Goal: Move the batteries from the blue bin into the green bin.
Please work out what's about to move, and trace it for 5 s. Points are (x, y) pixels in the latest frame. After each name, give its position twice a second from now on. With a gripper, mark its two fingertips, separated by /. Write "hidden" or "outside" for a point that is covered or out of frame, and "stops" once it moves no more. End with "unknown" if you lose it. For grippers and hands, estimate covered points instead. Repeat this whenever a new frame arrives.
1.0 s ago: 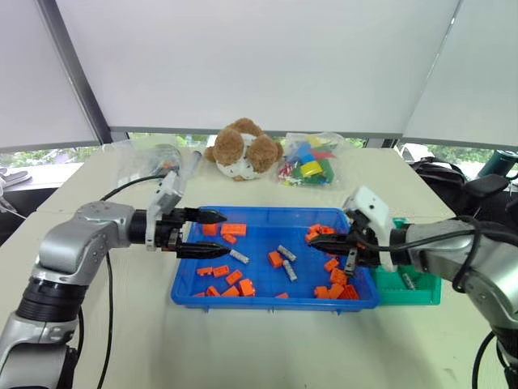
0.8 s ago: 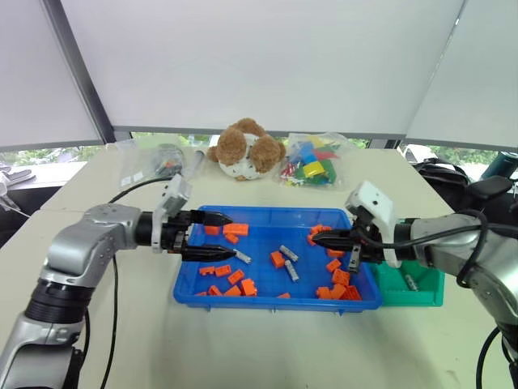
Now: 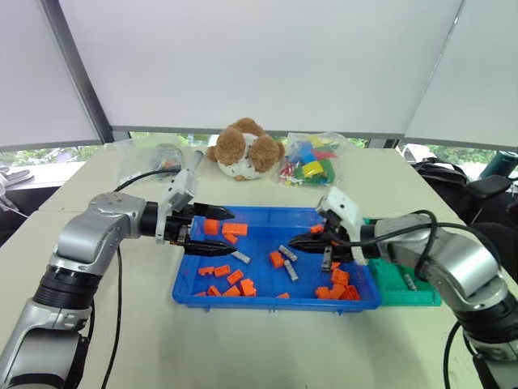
silver battery: (240, 256) (240, 256) (236, 256) (273, 234) (333, 203) hidden hidden hidden hidden (389, 277) (387, 278)
silver battery: (290, 271) (290, 271) (287, 271) (287, 271) (287, 271) (287, 271) (287, 271) (281, 272) (302, 263) (382, 223) (399, 270)
left gripper: (236, 216)/(237, 250) (235, 207)/(238, 241) (237, 204)/(241, 239) (241, 207)/(246, 241) (244, 211)/(249, 244) (247, 213)/(252, 246) (250, 214)/(254, 248) stops
right gripper: (291, 239)/(288, 244) (255, 234)/(248, 255) (236, 237)/(229, 265) (273, 233)/(279, 245) (323, 208)/(327, 223) (309, 219)/(301, 245) (295, 229)/(276, 267) (283, 257)/(280, 277) (301, 263)/(307, 274) (381, 213)/(382, 230) (384, 218)/(368, 250)

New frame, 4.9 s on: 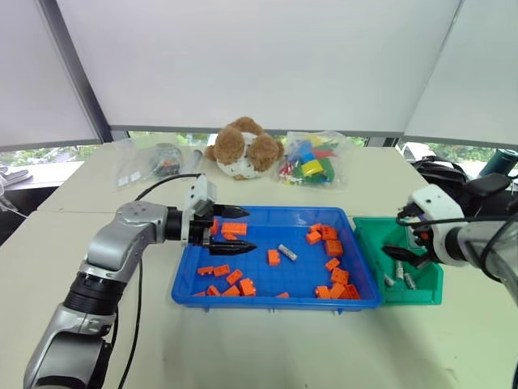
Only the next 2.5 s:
silver battery: (287, 253) (287, 253) (295, 255) (331, 263) (367, 271) (389, 276)
right gripper: (397, 215)/(381, 248) (329, 229)/(316, 260) (293, 237)/(283, 266) (332, 232)/(318, 260) (371, 228)/(354, 255) (379, 218)/(362, 248)

